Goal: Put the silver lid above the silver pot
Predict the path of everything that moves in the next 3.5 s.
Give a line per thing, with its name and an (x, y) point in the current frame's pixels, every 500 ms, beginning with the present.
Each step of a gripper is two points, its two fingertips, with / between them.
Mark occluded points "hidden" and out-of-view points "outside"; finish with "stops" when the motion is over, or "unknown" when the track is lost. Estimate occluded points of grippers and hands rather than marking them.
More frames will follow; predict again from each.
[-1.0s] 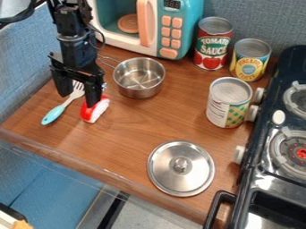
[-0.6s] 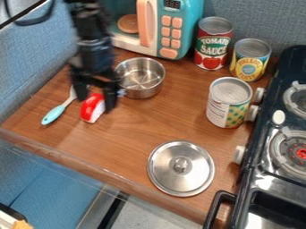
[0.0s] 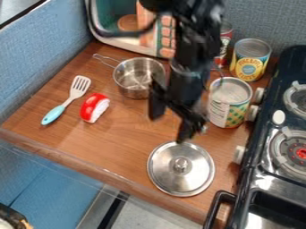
silver pot lid: (181, 168) (181, 169) (184, 170) (179, 171) (171, 114) (153, 70) (135, 72) (130, 75)
black robot gripper: (153, 119)/(181, 142) (171, 159)/(201, 182) (176, 169)/(201, 186) (173, 173)/(185, 178) (165, 114)/(176, 117) (148, 71)/(158, 73) (131, 73)/(140, 74) (125, 76)/(136, 77)

